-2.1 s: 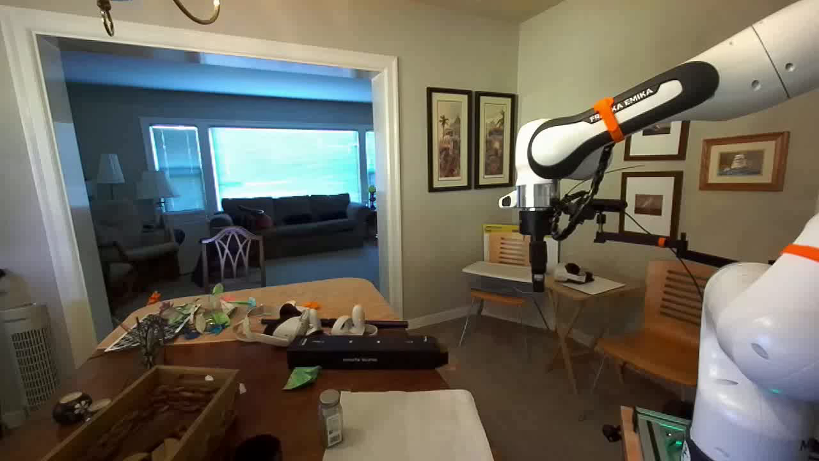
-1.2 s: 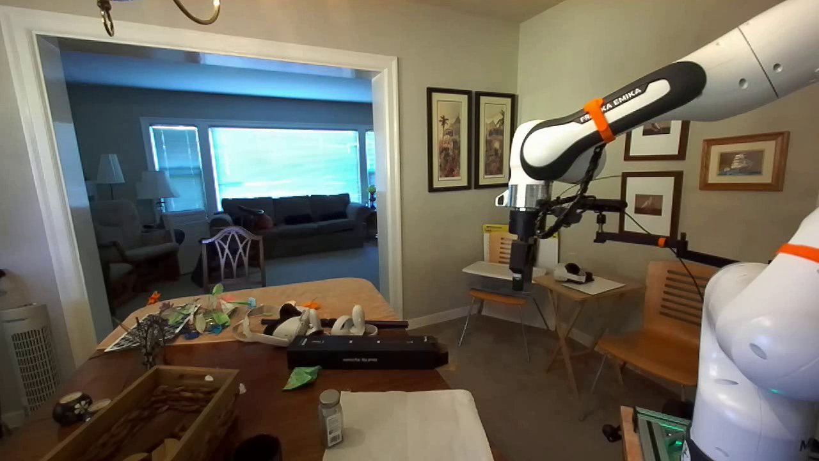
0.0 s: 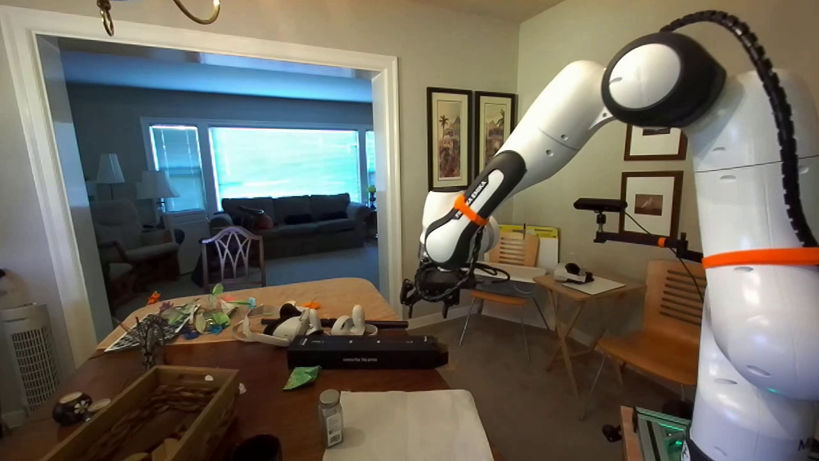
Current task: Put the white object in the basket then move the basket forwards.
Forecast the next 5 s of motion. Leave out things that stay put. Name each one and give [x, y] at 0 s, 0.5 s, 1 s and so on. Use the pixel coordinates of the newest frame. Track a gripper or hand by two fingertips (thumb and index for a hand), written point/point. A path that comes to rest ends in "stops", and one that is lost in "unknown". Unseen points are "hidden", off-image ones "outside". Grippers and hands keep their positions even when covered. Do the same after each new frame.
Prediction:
gripper: [443, 317]/[412, 317] [405, 345]/[373, 345] [400, 364]/[368, 368] [391, 367]/[359, 371] [390, 366]/[358, 370] [385, 373]/[354, 377] [374, 372]/[344, 377] [372, 380]/[343, 385] [362, 387]/[338, 391] [352, 390]/[343, 391] [352, 387]/[344, 389]

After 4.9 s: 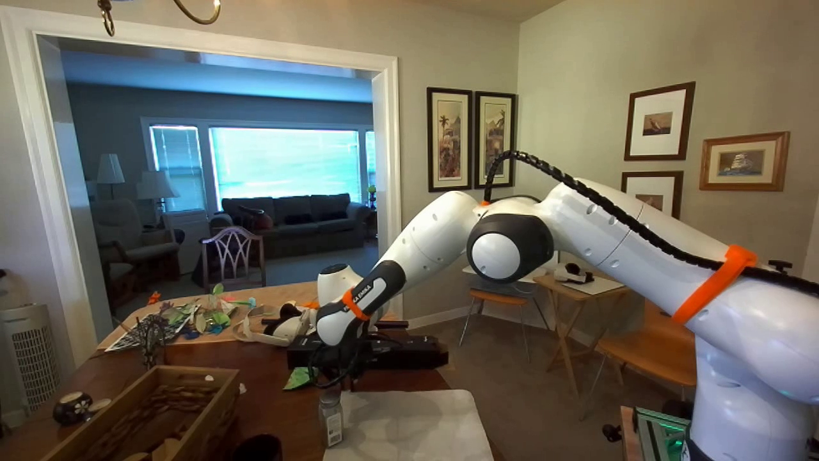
gripper: [352, 389]/[344, 390] [344, 355]/[337, 356] [347, 350]/[339, 353] [341, 382]/[334, 386] [321, 435]/[315, 442] [301, 426]/[299, 434] [275, 444]/[275, 453] [261, 444]/[261, 453] [269, 407]/[263, 432] [275, 387]/[265, 418] [276, 380]/[259, 411]

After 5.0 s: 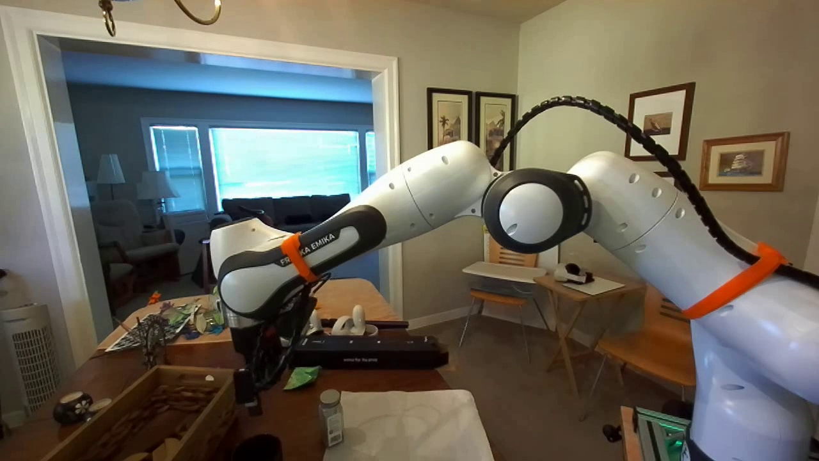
gripper: [276, 380]/[259, 411] [262, 338]/[239, 366] [264, 339]/[241, 366] [260, 336]/[239, 362] [260, 332]/[241, 353] [248, 359]/[228, 379] [228, 355]/[204, 379] [243, 339]/[220, 362] [255, 342]/[228, 363] [248, 371]/[213, 395] [249, 379]/[210, 402]

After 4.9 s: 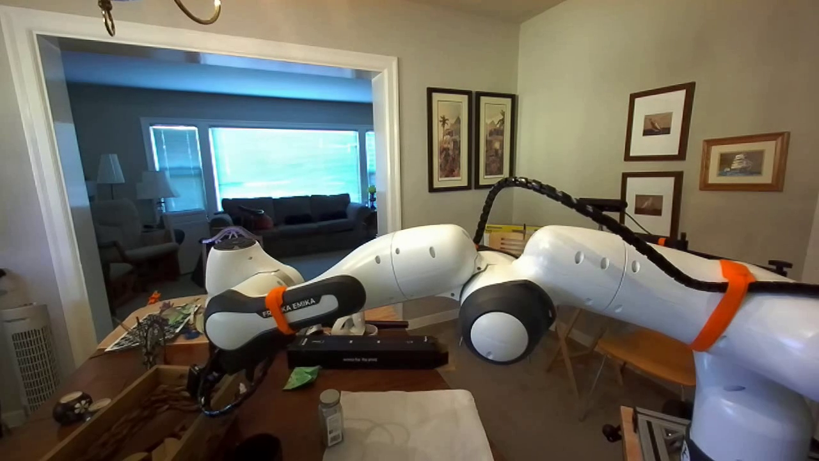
woven basket with wooden rim: [154, 428] [154, 428] [154, 428] [154, 428] [149, 430] [134, 429] [113, 418] [119, 373] [161, 320] [195, 310] [209, 316]
gripper: [248, 379]/[209, 402] [249, 378]/[209, 400] [239, 392]/[191, 406] [227, 417]/[189, 426] [213, 427]/[200, 430] [212, 424]/[203, 426] [195, 409]/[186, 410] [191, 351]/[183, 351] [234, 296]/[226, 296] [257, 292]/[251, 291] [259, 306]/[253, 303]

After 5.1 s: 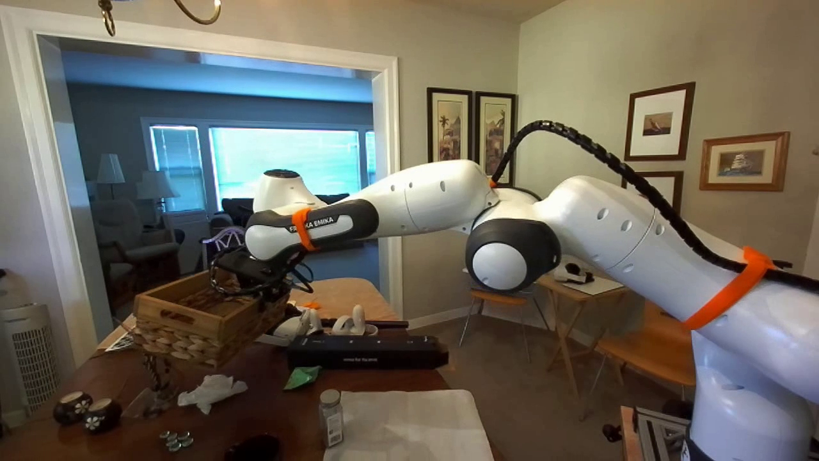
woven basket with wooden rim: [211, 318] [246, 318] [292, 319] [308, 331] [310, 319] [321, 309] [339, 300] [356, 292] [356, 300] [348, 316] [339, 332]
human hand: outside [808, 131]/[790, 139] [806, 154]/[786, 160] [815, 174]/[797, 181] outside outside outside [816, 195]/[805, 201] outside outside outside
gripper: [263, 309]/[257, 306] [304, 295]/[298, 295] [337, 278]/[331, 280] [337, 290]/[331, 293] [337, 286]/[332, 289] [345, 263]/[341, 266] [366, 258]/[364, 261] [373, 254]/[372, 257] [370, 262]/[369, 265] [354, 275]/[353, 278] [345, 295]/[345, 298]

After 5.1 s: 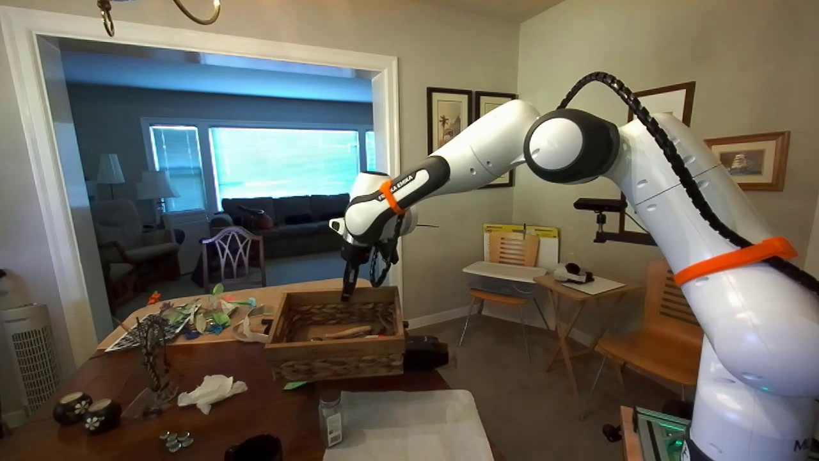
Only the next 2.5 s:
woven basket with wooden rim: [338, 334] [351, 346] [360, 356] [374, 363] [379, 373] [384, 380]
gripper: [345, 298]/[345, 301] [358, 312]/[358, 315] [365, 322]/[365, 324] [378, 330]/[378, 333] [383, 341]/[383, 343] [390, 350]/[390, 352]

